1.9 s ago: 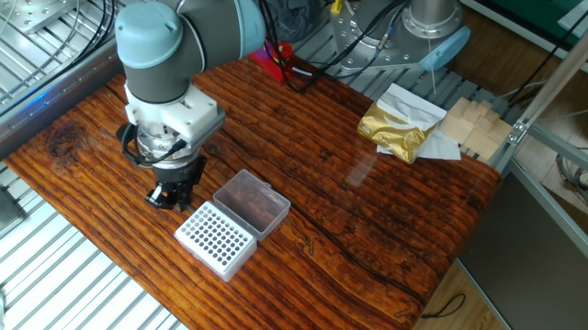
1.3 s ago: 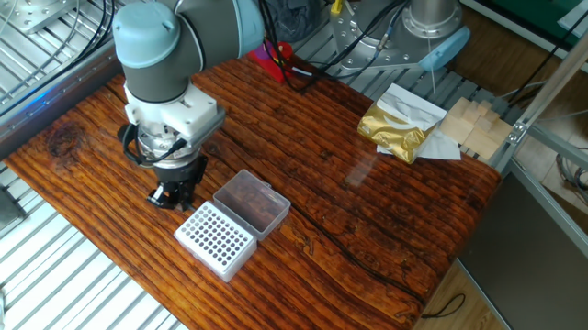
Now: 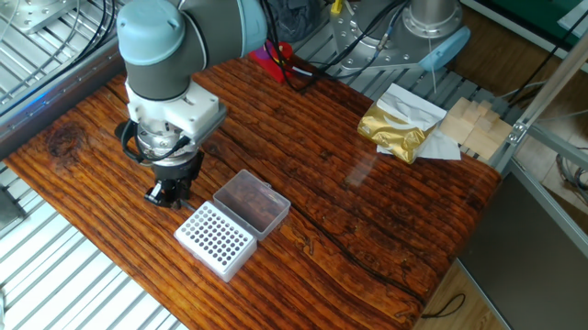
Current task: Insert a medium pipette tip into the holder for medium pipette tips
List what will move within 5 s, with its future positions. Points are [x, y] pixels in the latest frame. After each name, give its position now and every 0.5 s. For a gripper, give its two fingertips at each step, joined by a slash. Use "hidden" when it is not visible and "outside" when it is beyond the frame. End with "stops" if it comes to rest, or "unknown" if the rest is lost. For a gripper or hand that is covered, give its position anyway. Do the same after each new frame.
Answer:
clear medium pipette tip: [192, 207] [193, 204] [195, 200] [195, 197] [194, 195] [194, 192] [195, 190] [196, 188] stops
gripper: [186, 198]/[177, 208] [190, 197]/[181, 208] [194, 192]/[184, 203] [196, 186]/[184, 198] [196, 185]/[185, 196] [197, 180]/[185, 191] [195, 178]/[185, 188] [192, 179]/[185, 185] [190, 178]/[184, 182] stops

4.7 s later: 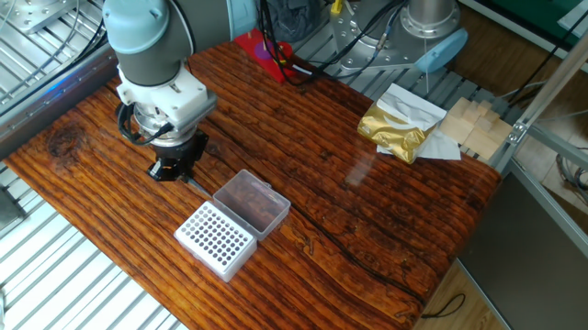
clear medium pipette tip: [198, 186] [195, 183] [193, 180] [190, 177] [183, 171] [174, 163] [167, 157] [155, 147] [157, 149] [154, 149] [148, 151]
gripper: [188, 179]/[187, 180] [189, 177]/[189, 177] [186, 171]/[186, 172] [181, 166]/[180, 166] [176, 158]/[175, 159] [173, 154]/[173, 154] [154, 138]/[154, 138] [148, 133]/[147, 133] [150, 133]/[150, 133] [146, 133]/[146, 133] [138, 132]/[138, 132]

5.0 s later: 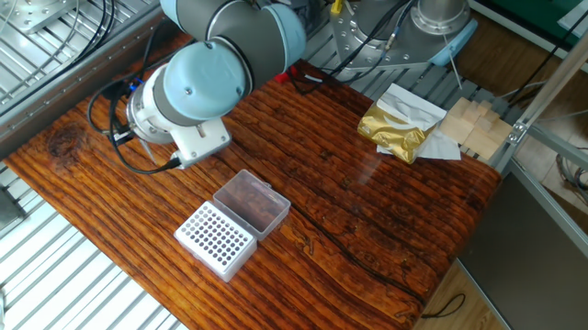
clear medium pipette tip: [148, 151] [145, 155] [144, 158] [149, 165] [158, 174] [170, 185] [177, 191] [177, 191] [176, 190] [172, 196] [169, 201]
gripper: [138, 132]/[138, 132] [134, 136]/[134, 136] [133, 138]/[133, 139] [139, 144]/[139, 144] [149, 154]/[149, 154] [161, 163]/[161, 163] [173, 170]/[172, 170] [171, 165]/[170, 165] [167, 165]/[167, 165] [160, 175]/[159, 175] [156, 179]/[156, 179]

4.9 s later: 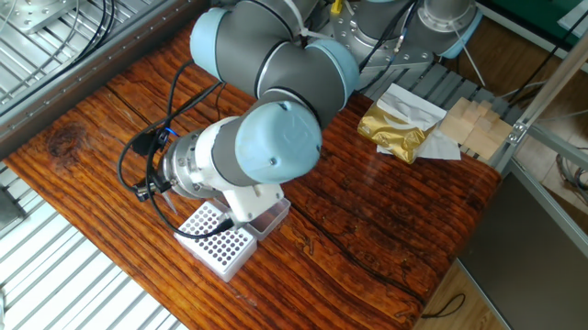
clear medium pipette tip: [168, 200] [173, 205] [179, 215] hidden hidden hidden hidden hidden hidden hidden hidden
gripper: [157, 179]/[156, 179] [158, 180]/[158, 180] [164, 185]/[164, 185] [167, 195]/[166, 196] [169, 202]/[168, 202] [178, 205]/[177, 205] [179, 205]/[178, 205] [176, 202]/[176, 203] stops

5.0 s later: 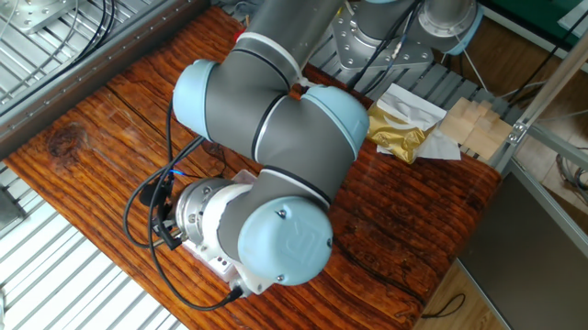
clear medium pipette tip: hidden hidden hidden hidden hidden hidden [144, 201] [152, 200] [159, 199] [166, 201] [169, 203]
gripper: [178, 199]/[177, 200] [178, 200]/[177, 200] [169, 192]/[168, 193] [160, 180]/[160, 180] [156, 174]/[155, 175] [146, 178]/[146, 179] [138, 184]/[137, 184] [144, 185]/[143, 185] [152, 184]/[152, 184] [160, 185]/[160, 186] [161, 187]/[161, 188]

